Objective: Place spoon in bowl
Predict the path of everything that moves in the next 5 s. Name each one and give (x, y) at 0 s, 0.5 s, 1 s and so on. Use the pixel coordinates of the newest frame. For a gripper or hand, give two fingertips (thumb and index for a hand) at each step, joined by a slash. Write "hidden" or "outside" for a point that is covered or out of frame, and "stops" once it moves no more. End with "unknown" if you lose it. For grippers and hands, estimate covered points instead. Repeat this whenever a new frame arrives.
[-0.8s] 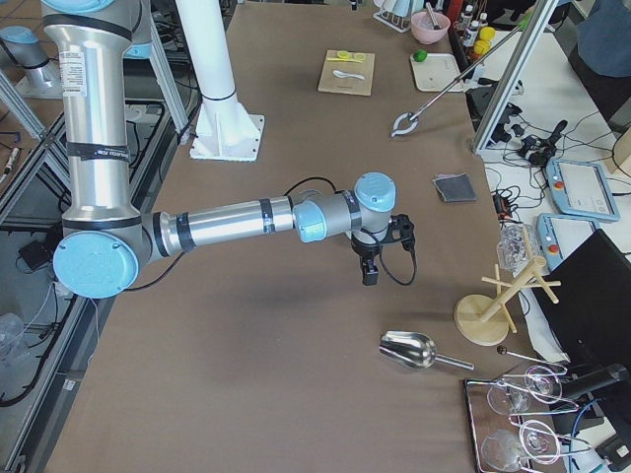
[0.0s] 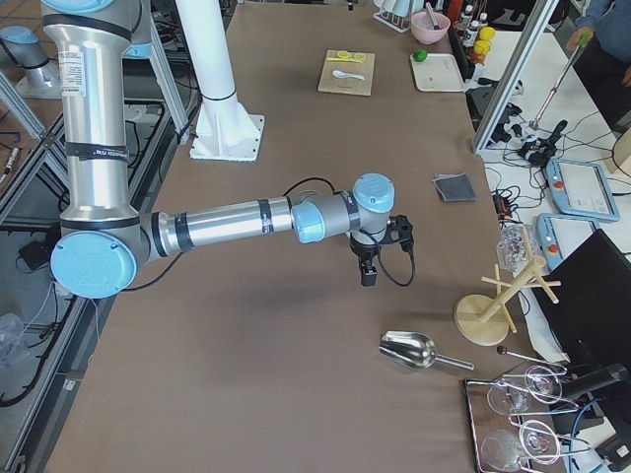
light green bowl: hidden hidden (364, 229) (364, 229) (364, 229) (364, 229) (361, 211) (357, 181) (353, 151) (344, 141) (334, 135)
reacher tool with green handle: (556, 88) (551, 93) (546, 99) stops
left gripper: (369, 287)/(369, 281) (367, 279)/(367, 273) (366, 271)/(366, 265) (367, 262)/(367, 257) (368, 257)/(368, 251) (367, 254)/(367, 247) (362, 233)/(363, 227) (355, 201)/(356, 196) (347, 168)/(349, 165) (338, 157)/(340, 154) (329, 150)/(331, 147)
right gripper: (350, 11)/(350, 8) (352, 16)/(352, 13) (354, 21)/(354, 18) (356, 36)/(356, 33) (356, 51)/(356, 47) (355, 56)/(355, 52) (354, 62)/(354, 58) (352, 70)/(352, 66) (350, 77)/(350, 73) (348, 83)/(348, 79) (347, 89)/(347, 86)
hand on the left: (587, 40)/(571, 48) (579, 49)/(564, 56) (570, 58)/(556, 63) (563, 55)/(551, 56) (556, 47)/(547, 44) (551, 42)/(542, 39) (550, 39)/(542, 36) (553, 38)/(544, 34) (556, 36)/(547, 33) (555, 43)/(546, 42) (554, 51)/(545, 53)
hand on the right: (623, 81)/(626, 86) outside outside outside (612, 100)/(609, 107) (606, 100)/(603, 107) (595, 95)/(592, 102) (580, 86)/(576, 92) (565, 76)/(561, 83) stops

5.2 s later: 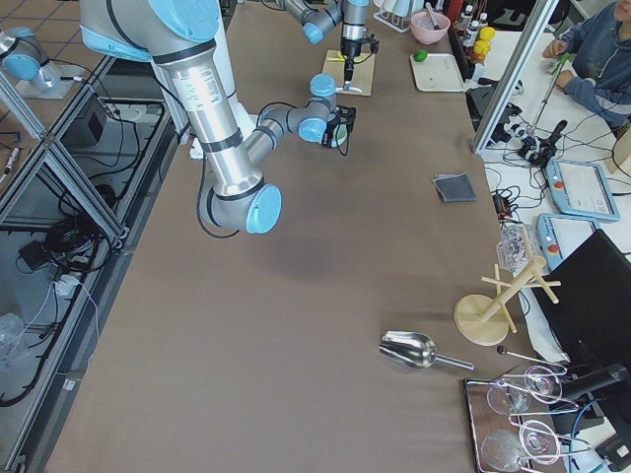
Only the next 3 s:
white spoon: (346, 89) hidden hidden hidden hidden (338, 133) (338, 133)
left gripper: (326, 148)/(328, 145) (337, 165)/(338, 161) (347, 182)/(349, 177) (357, 215)/(358, 210) (367, 262)/(367, 256) (376, 303)/(376, 297) (375, 310)/(375, 305)

